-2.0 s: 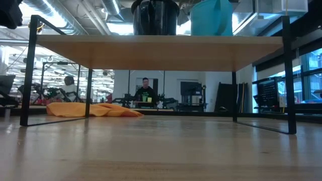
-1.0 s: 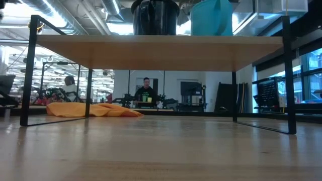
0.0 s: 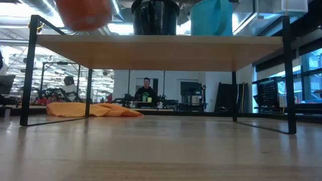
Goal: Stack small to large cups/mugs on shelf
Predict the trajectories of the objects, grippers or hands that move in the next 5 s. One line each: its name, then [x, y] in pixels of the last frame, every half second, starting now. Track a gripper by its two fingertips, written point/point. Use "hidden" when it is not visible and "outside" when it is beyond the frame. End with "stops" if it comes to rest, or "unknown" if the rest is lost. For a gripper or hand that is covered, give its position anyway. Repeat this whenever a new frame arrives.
orange mug: [84, 10] [94, 15] [92, 16] [97, 16] stops
robot's left gripper: outside [104, 15]/[103, 14] [105, 22]/[104, 22] [109, 23]/[107, 20] [118, 20]/[116, 17] outside outside [72, 18]/[72, 18] [74, 16]/[74, 16] [78, 13]/[78, 13] [84, 13]/[84, 13]

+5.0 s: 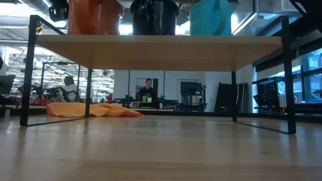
robot's left gripper: [84, 13]/[84, 13] [89, 14]/[89, 14] [97, 8]/[97, 8] [98, 8]/[98, 8] [98, 10]/[98, 9] [85, 23]/[85, 23] [89, 23]/[89, 23] [90, 24]/[90, 24] outside outside outside

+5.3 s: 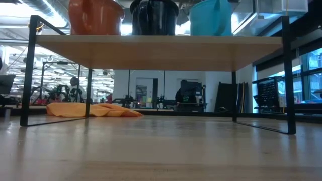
robot's left gripper: outside outside outside outside outside outside outside outside outside outside [79, 4]/[79, 3]
robot's right gripper: outside outside outside outside outside outside outside outside outside outside [267, 4]/[266, 5]

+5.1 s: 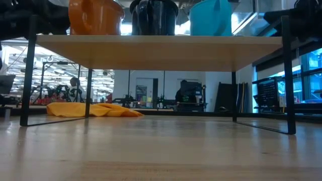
orange mug: [96, 17] [96, 17] [96, 17] [96, 17] [98, 17] [100, 15] stops
wooden shelf with black legs: [159, 56] [159, 56] [159, 56] [159, 56] [160, 56] [165, 55] [169, 54] stops
robot's left gripper: [82, 12]/[81, 11] [87, 29]/[87, 28] [88, 45]/[88, 44] [88, 49]/[88, 48] [90, 58]/[90, 58] [91, 65]/[91, 65] [92, 68]/[92, 68] [91, 77]/[91, 77] [87, 89]/[87, 89] [79, 88]/[78, 88] [79, 88]/[78, 88]
robot's right gripper: [266, 10]/[265, 11] [264, 25]/[263, 26] [264, 24]/[263, 25] [264, 23]/[263, 24] [264, 23]/[263, 24] [264, 24]/[263, 25] [264, 24]/[263, 25] [264, 25]/[263, 26] [264, 25]/[263, 26] [264, 26]/[263, 27] [264, 35]/[263, 36]

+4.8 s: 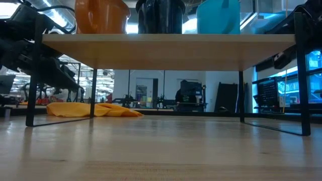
robot's right gripper: [264, 31]/[263, 32] [264, 41]/[264, 42] [259, 48]/[258, 49] [264, 63]/[263, 64] stops

